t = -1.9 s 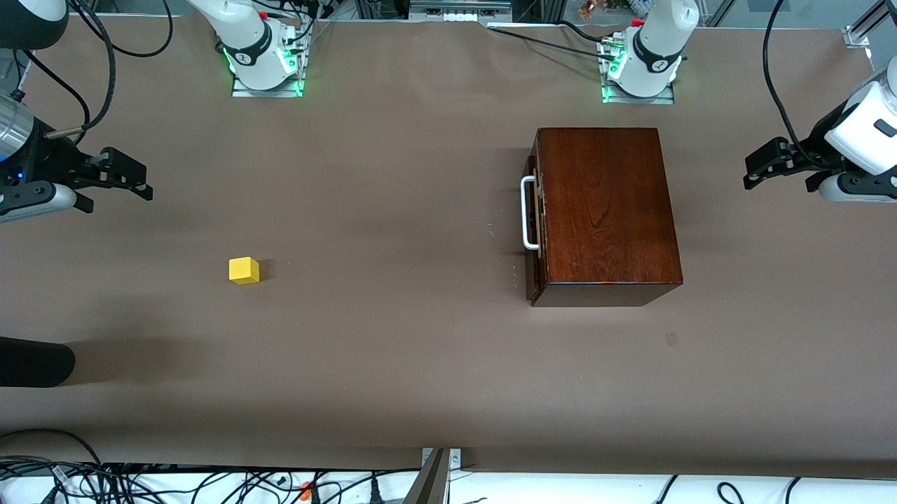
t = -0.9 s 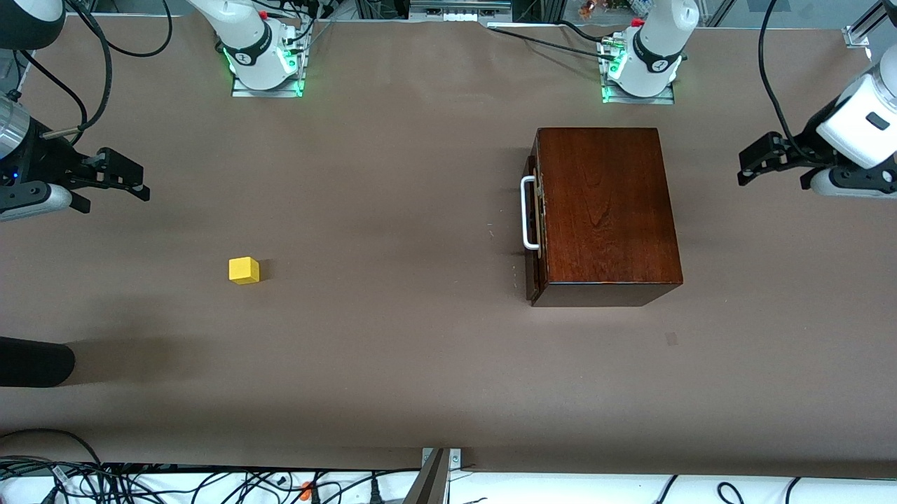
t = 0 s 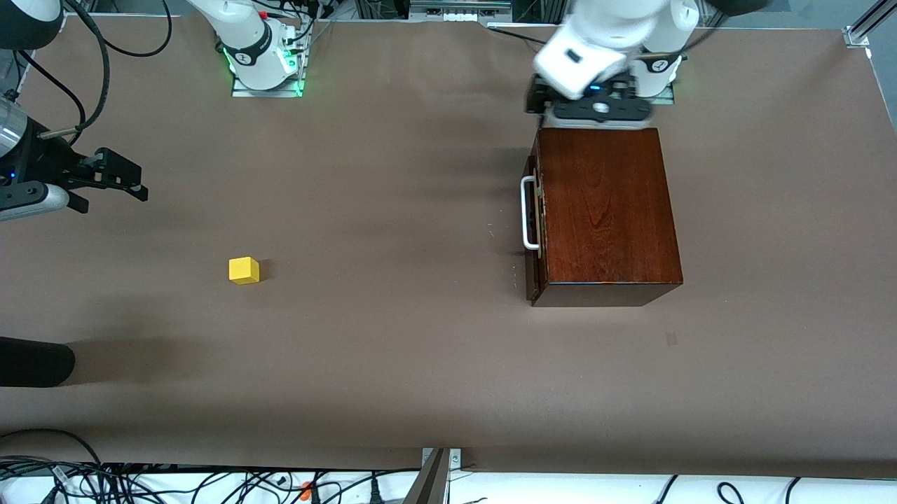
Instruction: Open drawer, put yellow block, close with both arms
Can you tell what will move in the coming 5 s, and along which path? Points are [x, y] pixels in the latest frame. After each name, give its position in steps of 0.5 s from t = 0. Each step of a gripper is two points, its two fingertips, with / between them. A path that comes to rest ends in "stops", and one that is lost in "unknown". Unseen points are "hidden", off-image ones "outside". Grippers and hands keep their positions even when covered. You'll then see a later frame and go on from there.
wooden drawer with white handle: [596, 214] [596, 214] [596, 214] [596, 214] [596, 214] [588, 214] [571, 214] [554, 214] [532, 214] stops
robot's left gripper: [540, 123]/[594, 124] [483, 154]/[529, 152] [484, 189]/[525, 188] [486, 202]/[524, 201] [491, 211]/[528, 210] [488, 212]/[525, 211] [462, 208]/[499, 209] [447, 209]/[484, 209] [425, 207]/[462, 208] [408, 204]/[447, 206] [442, 184]/[491, 184]
robot's right gripper: [89, 207]/[144, 196] [89, 207]/[144, 196] [91, 207]/[145, 196] [97, 205]/[152, 194] [97, 204]/[152, 193] [97, 204]/[152, 192] [97, 204]/[152, 192] [89, 206]/[144, 196] [108, 227]/[158, 218] [154, 259]/[197, 252] [198, 274]/[236, 267]

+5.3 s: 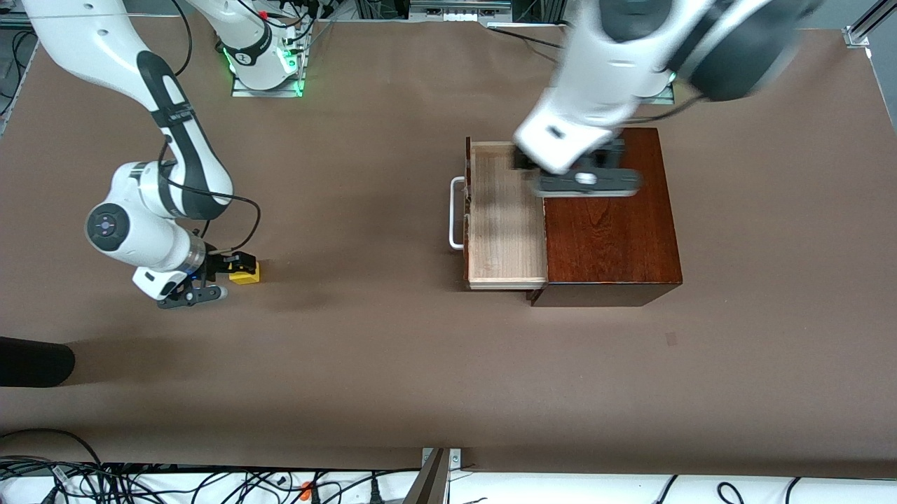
yellow block: [244, 270] [246, 270] [251, 272] [283, 268] [371, 234] [443, 202] [492, 179] [493, 194] [490, 200] stops
robot's left gripper: [530, 174]/[585, 173] [656, 181]/[715, 181] [715, 180]/[772, 185] [729, 183]/[785, 188] [727, 182]/[784, 187] [726, 182]/[783, 187] [727, 183]/[783, 188] [729, 183]/[786, 188] [724, 187]/[781, 192] stops
robot's right gripper: [214, 277]/[251, 271] [230, 271]/[261, 265] [237, 272]/[258, 267] [262, 278]/[281, 264] [351, 243]/[367, 223] [445, 201]/[454, 179] [487, 192]/[491, 171] [490, 207]/[492, 186] [487, 212]/[487, 192] [484, 217]/[483, 197] [487, 222]/[486, 187]

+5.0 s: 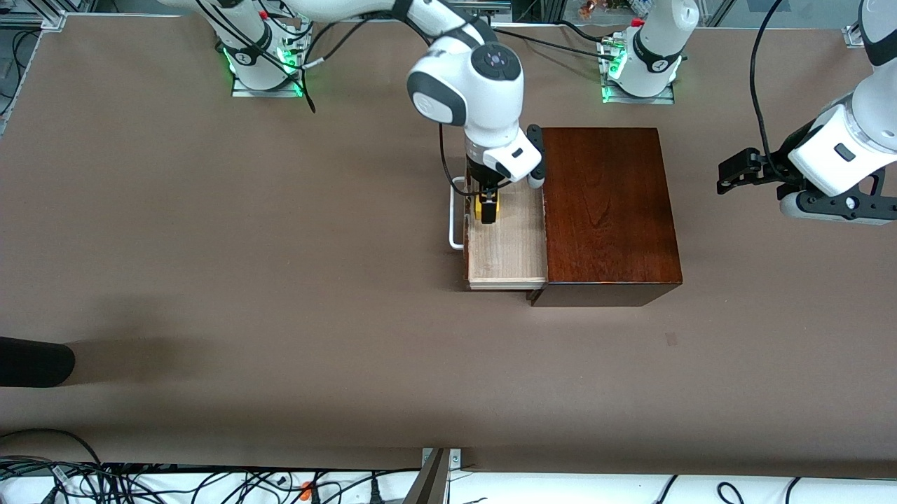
wooden drawer with white handle: [524, 214] [524, 214] [524, 214] [524, 214] [524, 214] [524, 214] [524, 214] [525, 214] [541, 214] [559, 214] [578, 214]
robot's left gripper: [720, 188]/[777, 194] [714, 190]/[770, 196] [644, 170]/[699, 186] [519, 127]/[561, 158] [448, 124]/[456, 165] [448, 177]/[442, 213] [450, 186]/[444, 222] [462, 190]/[457, 227] [471, 189]/[468, 227] [503, 198]/[504, 237] [530, 201]/[533, 241]
robot's right gripper: [487, 222]/[486, 187] [410, 236]/[426, 197] [261, 253]/[307, 211] [161, 238]/[219, 197] [80, 184]/[140, 152] [93, 171]/[150, 155] [87, 176]/[146, 166] [74, 175]/[134, 168] [88, 183]/[146, 176] stops

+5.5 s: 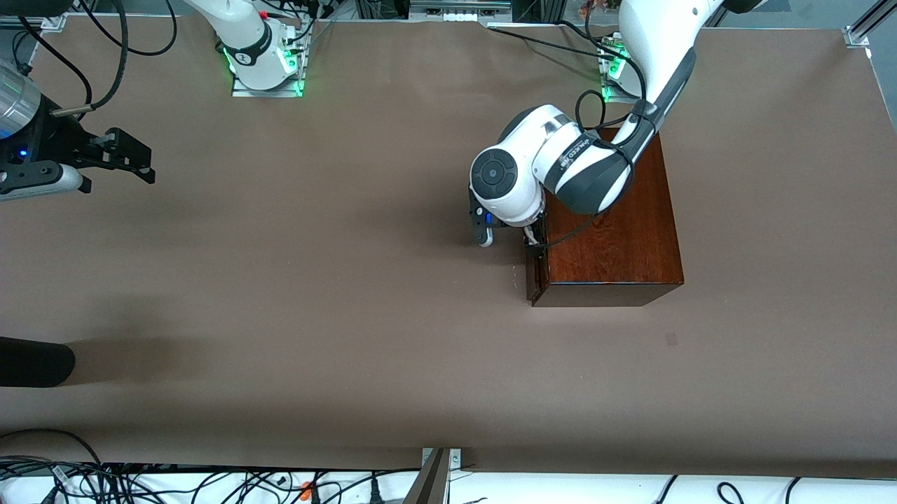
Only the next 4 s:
robot's left gripper: [534, 201]/[539, 241] [491, 192]/[519, 223] [497, 171]/[546, 183] [494, 163]/[544, 173] [610, 163]/[671, 160] [725, 162]/[784, 158] [741, 174]/[800, 178] [740, 172]/[799, 177] unknown

